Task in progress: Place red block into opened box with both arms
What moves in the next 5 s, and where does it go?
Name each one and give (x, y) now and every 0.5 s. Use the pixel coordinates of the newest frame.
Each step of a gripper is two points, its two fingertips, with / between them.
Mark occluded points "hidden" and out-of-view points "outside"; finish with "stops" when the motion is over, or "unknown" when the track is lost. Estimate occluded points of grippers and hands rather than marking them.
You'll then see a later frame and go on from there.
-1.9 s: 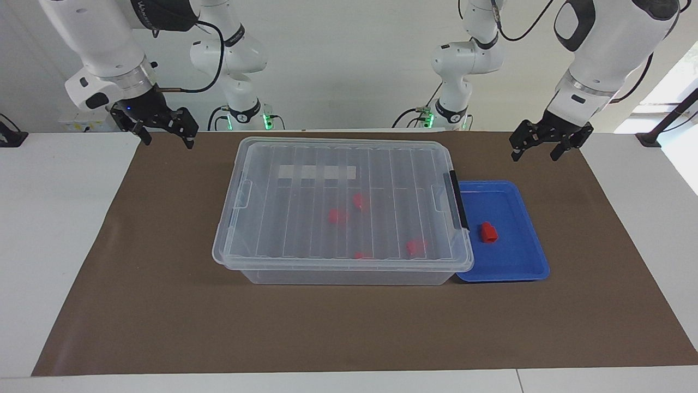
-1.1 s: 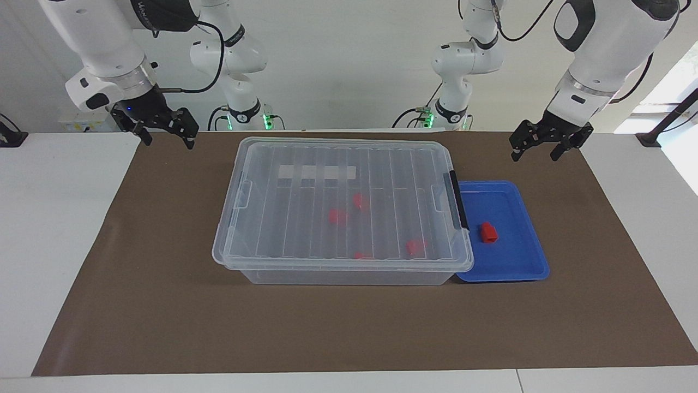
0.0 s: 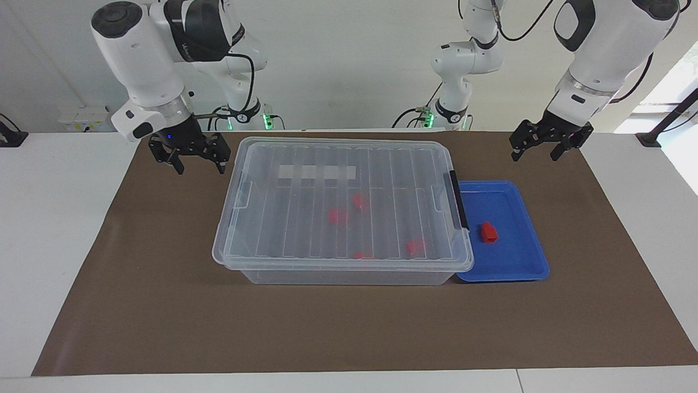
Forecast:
clear plastic lid: (344, 202) (344, 202) (344, 202) (344, 202) (339, 202) (333, 202) (322, 201) (309, 201) (294, 200) (286, 200) (280, 200)
red block: (489, 233) (489, 233) (489, 233) (489, 233) (489, 233) (489, 233) (489, 233) (489, 233) (498, 229) (515, 209) (492, 198)
robot's left gripper: (518, 157)/(555, 156) (518, 157)/(555, 156) (517, 157)/(554, 156) (515, 158)/(551, 157) (508, 180)/(543, 179) (495, 205)/(527, 204) (481, 232)/(509, 231) (482, 239)/(500, 238) (490, 235)/(500, 234) (514, 211)/(525, 210) (478, 200)/(490, 199)
robot's right gripper: (183, 168)/(221, 168) (205, 193)/(241, 194) (210, 194)/(244, 195) (210, 190)/(244, 190) (198, 191)/(231, 191) (194, 193)/(227, 192) (183, 193)/(216, 192) (167, 193)/(201, 191) (154, 193)/(188, 190) (144, 192)/(179, 189) (136, 191)/(171, 188)

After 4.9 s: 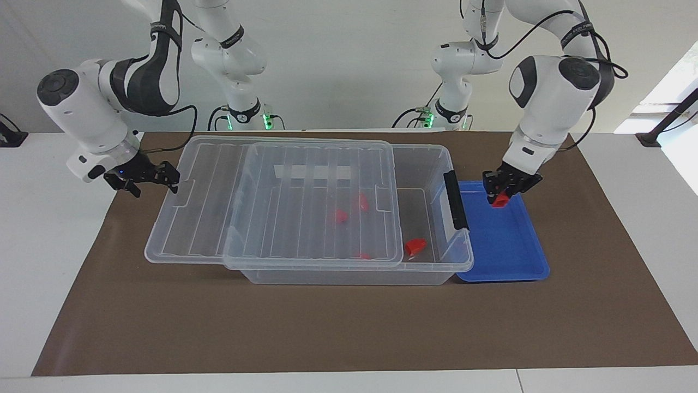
red block: (499, 199) (452, 195) (412, 194) (405, 200) (404, 205) stops
robot's left gripper: (489, 201)/(501, 200) (430, 192)/(442, 191) (406, 199)/(417, 199) (398, 206)/(408, 205) (397, 210)/(408, 209) (397, 214)/(407, 213) (393, 213)/(415, 212) (399, 206)/(421, 205) (413, 193)/(430, 191) (452, 167)/(485, 164) (502, 156)/(538, 153)
robot's right gripper: (139, 192)/(173, 188) (130, 190)/(165, 187) (127, 190)/(162, 186) (121, 185)/(158, 180) (103, 170)/(143, 166) (85, 171)/(126, 166) (72, 167)/(113, 162) (65, 166)/(106, 161) (65, 166)/(106, 162) (92, 177)/(108, 175) (134, 195)/(135, 195)

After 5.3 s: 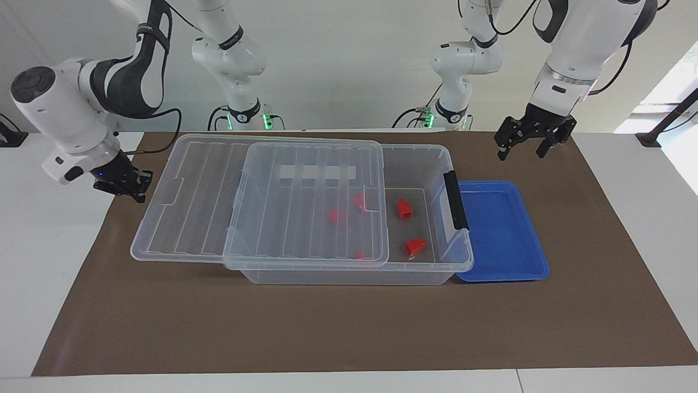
clear plastic lid: (269, 199) (276, 200) (288, 200) (297, 200) (305, 200) (318, 201) (323, 201) (328, 201) (336, 201) stops
robot's left gripper: (504, 158)/(539, 155) (513, 157)/(549, 155) (524, 149)/(560, 147) (514, 140)/(551, 139) (517, 139)/(553, 137) (517, 138)/(554, 136) (520, 132)/(557, 130) stops
robot's right gripper: (145, 198)/(146, 198) (162, 199)/(162, 199) (172, 200)/(172, 200) (185, 202)/(185, 202) (195, 203)/(196, 203) (202, 203)/(202, 203) (210, 203)/(210, 203) (213, 202)/(213, 202) (220, 202)/(220, 202) (223, 202)/(223, 202) (219, 196)/(219, 196)

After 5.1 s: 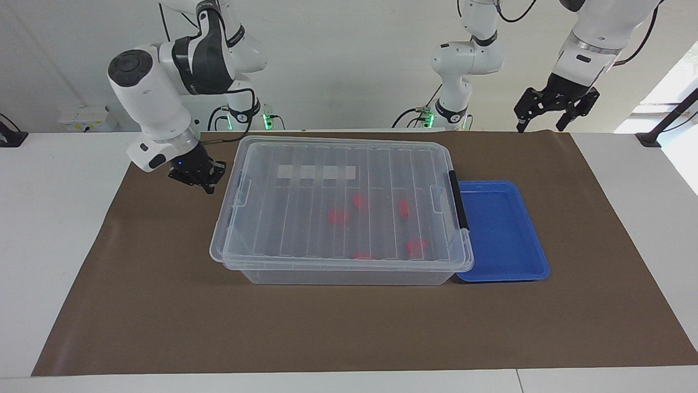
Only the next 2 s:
robot's right gripper: (212, 190)/(213, 190) (181, 159)/(193, 159) (152, 148)/(191, 149) stops

